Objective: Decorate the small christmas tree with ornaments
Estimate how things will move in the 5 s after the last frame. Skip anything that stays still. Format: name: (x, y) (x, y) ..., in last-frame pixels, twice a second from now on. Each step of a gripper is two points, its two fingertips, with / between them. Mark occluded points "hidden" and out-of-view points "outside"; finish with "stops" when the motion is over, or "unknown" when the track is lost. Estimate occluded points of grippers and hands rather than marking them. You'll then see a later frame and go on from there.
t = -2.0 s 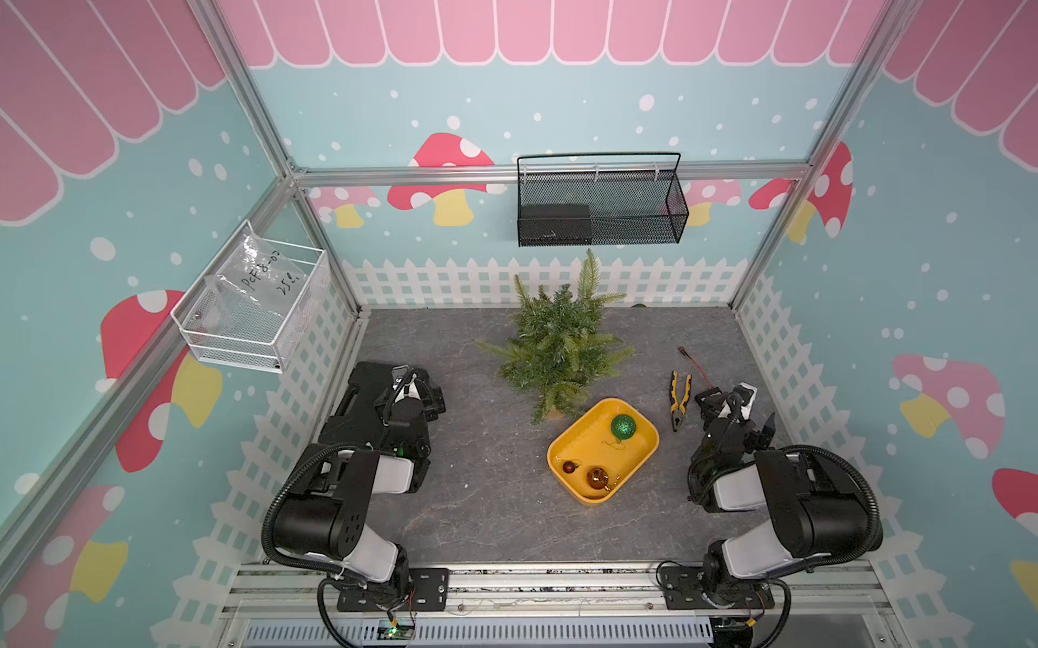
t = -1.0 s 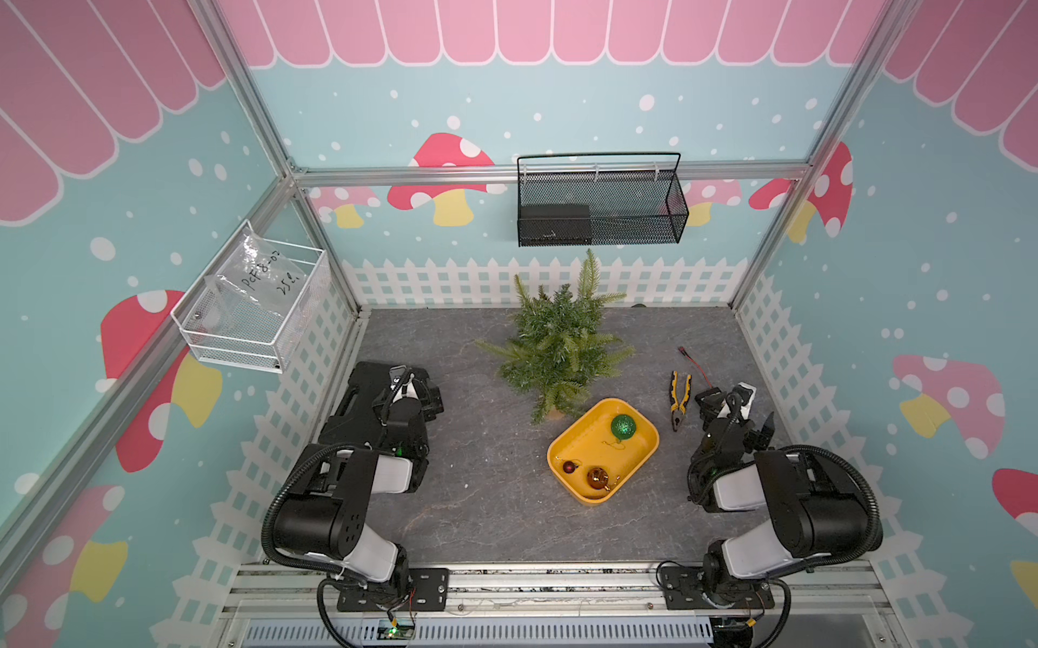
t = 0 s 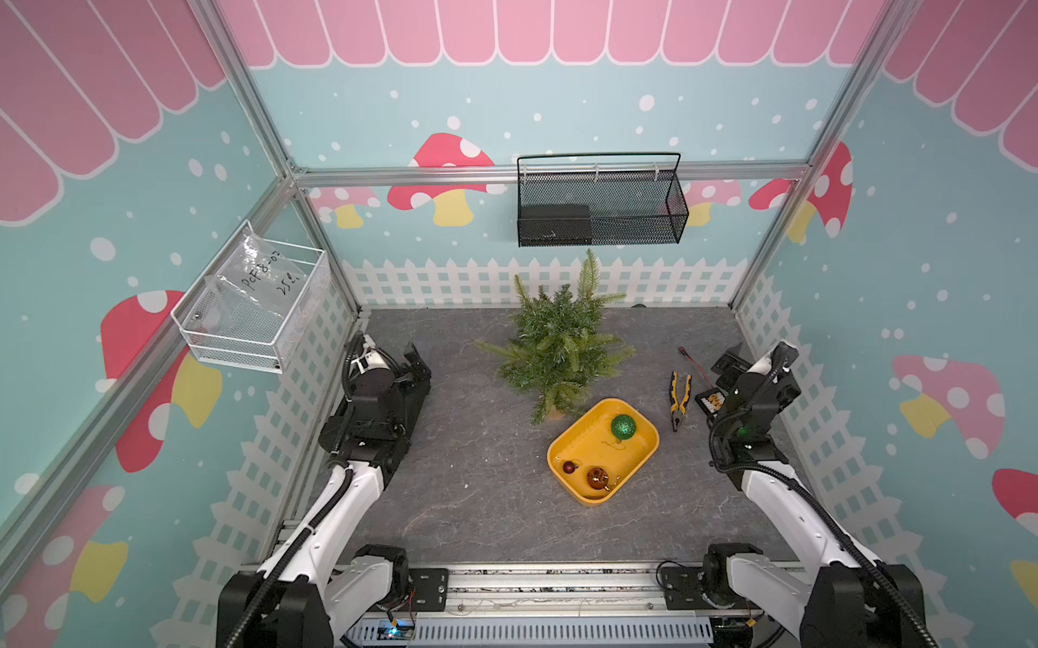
green glitter ball ornament: (623, 426) (623, 426) (623, 426) (623, 425) (624, 423) (629, 411) (641, 387) (650, 348) (642, 322) (637, 317) (634, 324)
left gripper: (370, 339)/(412, 343) (470, 394)/(477, 397) (514, 447)/(513, 458) (516, 450)/(513, 462) (513, 452)/(510, 463) (520, 441)/(517, 452) (538, 415)/(535, 425) (560, 388)/(555, 400) (571, 383)/(567, 393) stops
right gripper: (738, 345)/(787, 369) (683, 356)/(681, 376) (637, 402)/(636, 421) (620, 409)/(619, 430) (616, 413)/(616, 432) (621, 404)/(619, 421) (637, 380)/(630, 395) (653, 344)/(637, 355) (646, 320)/(629, 333) (641, 317)/(625, 330) (637, 323)/(622, 336)

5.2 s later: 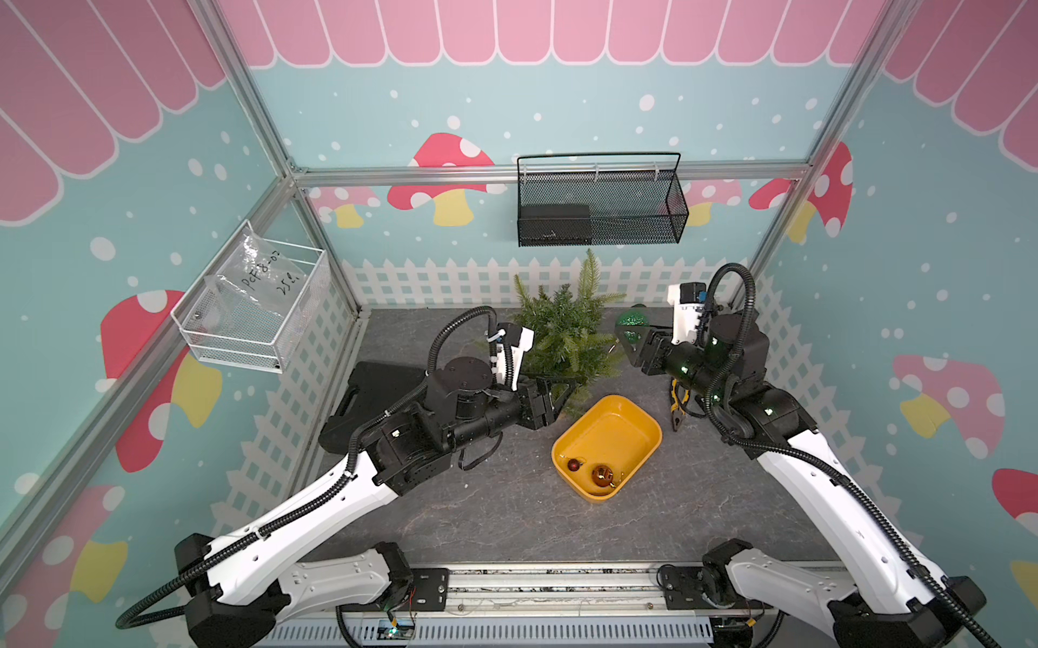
green glitter ball ornament: (633, 327) (629, 318) (624, 314) (618, 317) (617, 327) (622, 335) (625, 338) (628, 341) (630, 339) (628, 345) (621, 407)
right gripper: (636, 326)/(621, 339) (633, 318)/(618, 330) (626, 314)/(613, 327) (616, 316)/(607, 329) (616, 325)/(607, 338) (621, 333)/(611, 345) (624, 337)/(613, 347) (627, 340)/(615, 350) stops

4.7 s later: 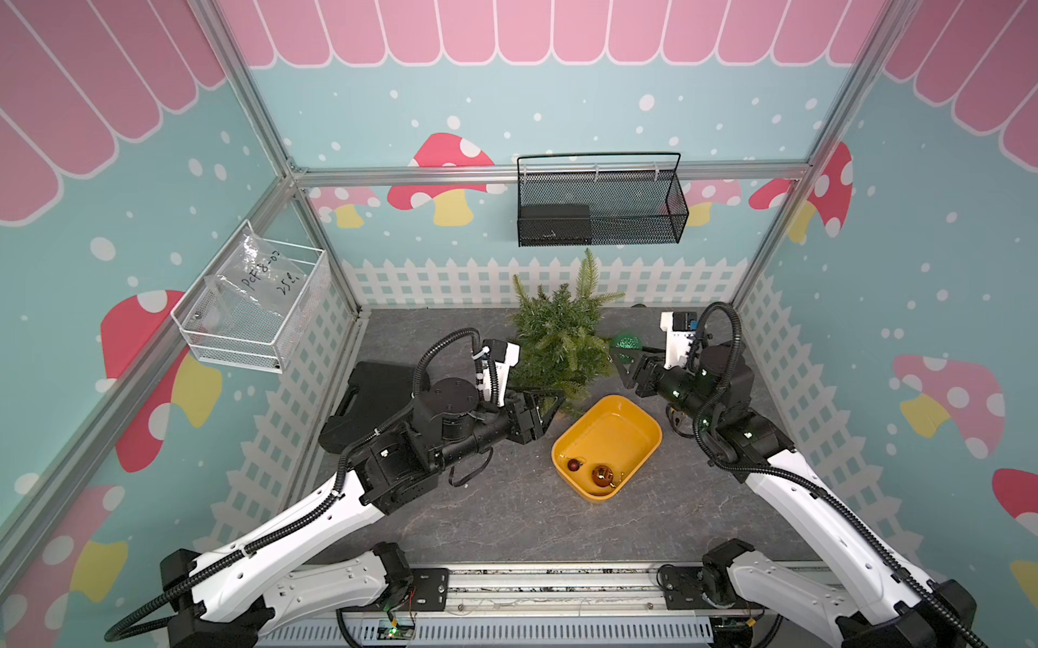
green glitter ball ornament: (626, 350) (618, 446) (618, 455) (618, 465) (618, 465) (618, 465) (616, 453) (613, 441) hidden (608, 449) (609, 455)
left gripper: (566, 392)/(563, 400) (566, 392)/(563, 400) (555, 410)/(551, 418) (543, 428)/(540, 436) (535, 433)/(532, 442) stops
right gripper: (623, 348)/(611, 356) (634, 345)/(611, 356) (637, 383)/(623, 394) (639, 421)/(634, 433) (618, 442)/(618, 463) (608, 454)/(613, 476) (606, 443)/(611, 464) (604, 433)/(609, 453) (597, 428)/(603, 449) (598, 432)/(603, 453) (597, 439)/(603, 460)

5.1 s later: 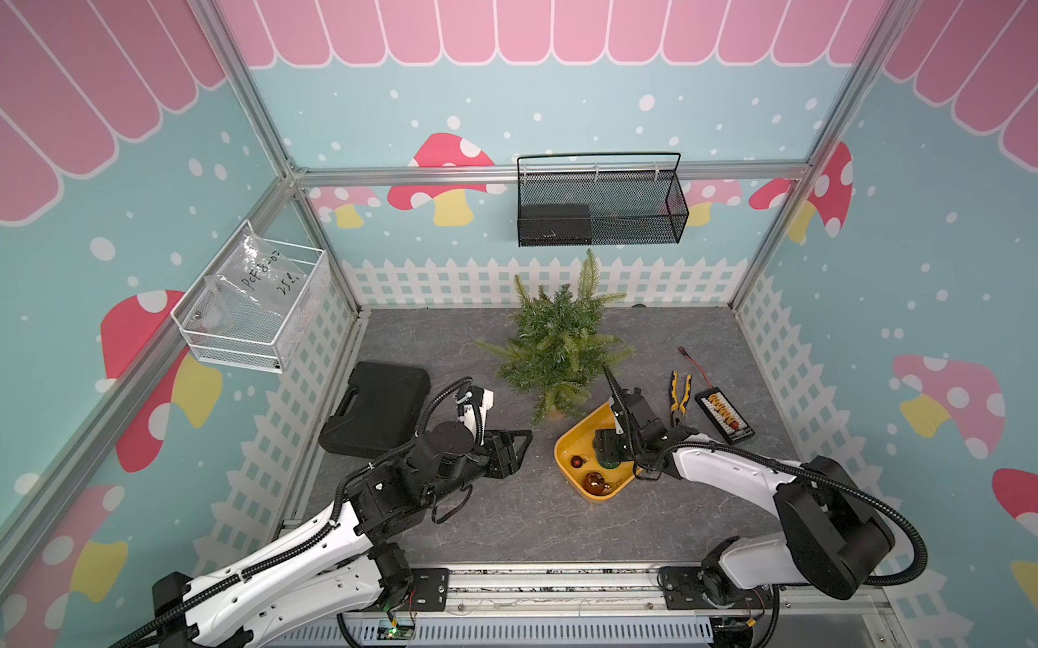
green glitter ball ornament: (610, 457) (615, 459) (624, 462) (624, 466) (625, 469) (627, 464) (630, 429) (632, 371) (623, 344) (616, 342) (613, 341)
left gripper: (532, 433)/(529, 442) (532, 433)/(529, 442) (532, 433)/(529, 442) (532, 433)/(529, 442) (532, 433)/(529, 442) (534, 429)/(530, 438) (542, 409)/(539, 419) (547, 364)/(546, 374) (572, 337)/(571, 344) (589, 329)/(587, 333) (595, 327)/(593, 330)
right gripper: (597, 441)/(603, 462) (602, 442)/(607, 463) (610, 447)/(617, 469) (610, 454)/(620, 475) (613, 458)/(622, 479) (617, 456)/(624, 475) (619, 420)/(621, 439) (626, 363)/(619, 379) (616, 341)/(609, 354) (608, 340)/(603, 353) (605, 339)/(599, 353)

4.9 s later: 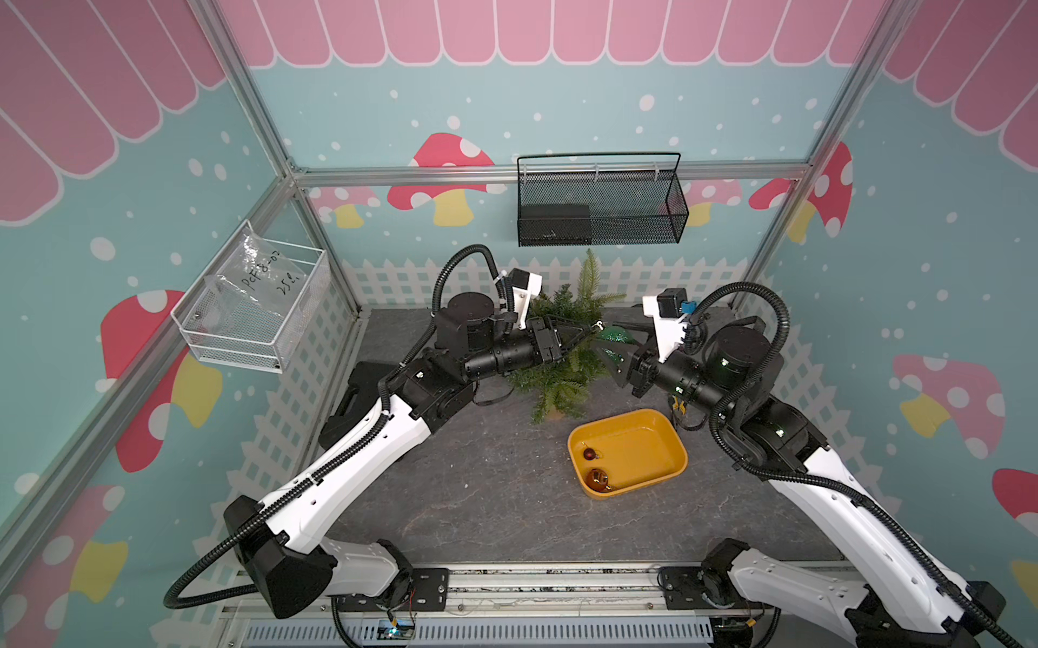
right gripper: (605, 340)/(600, 353) (604, 334)/(597, 350) (604, 327)/(594, 348) (603, 321)/(590, 345) (606, 324)/(592, 348) (608, 328)/(594, 351) (608, 332)/(593, 355) (605, 321)/(589, 346) (601, 312)/(586, 338) (603, 308)/(587, 334) (609, 311)/(595, 338)

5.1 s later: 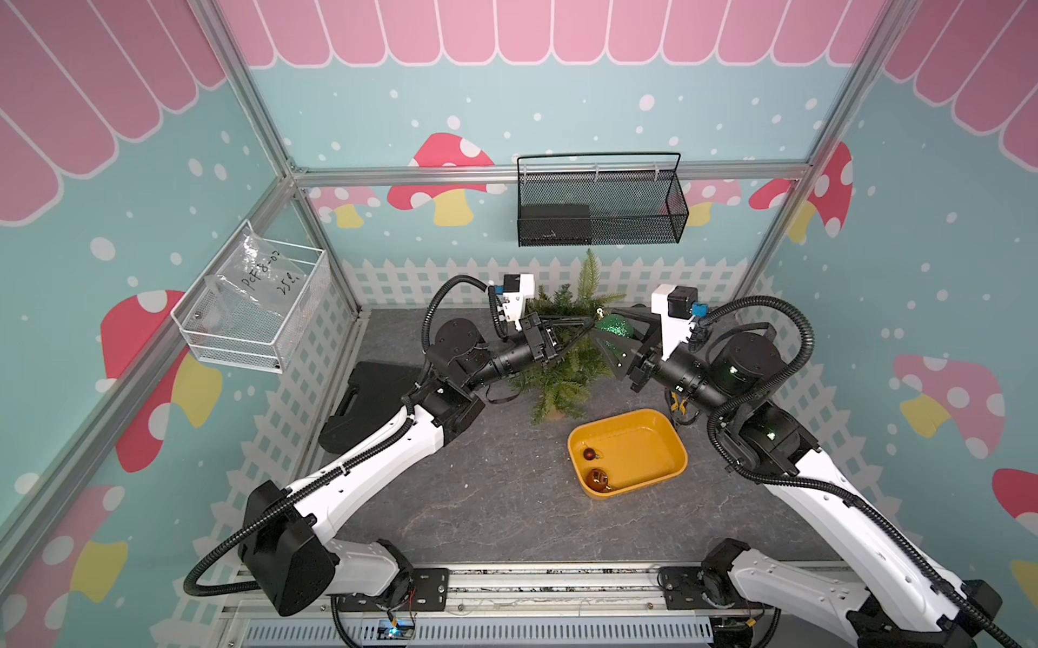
right gripper: (610, 311)/(597, 339) (608, 326)/(592, 350) stops

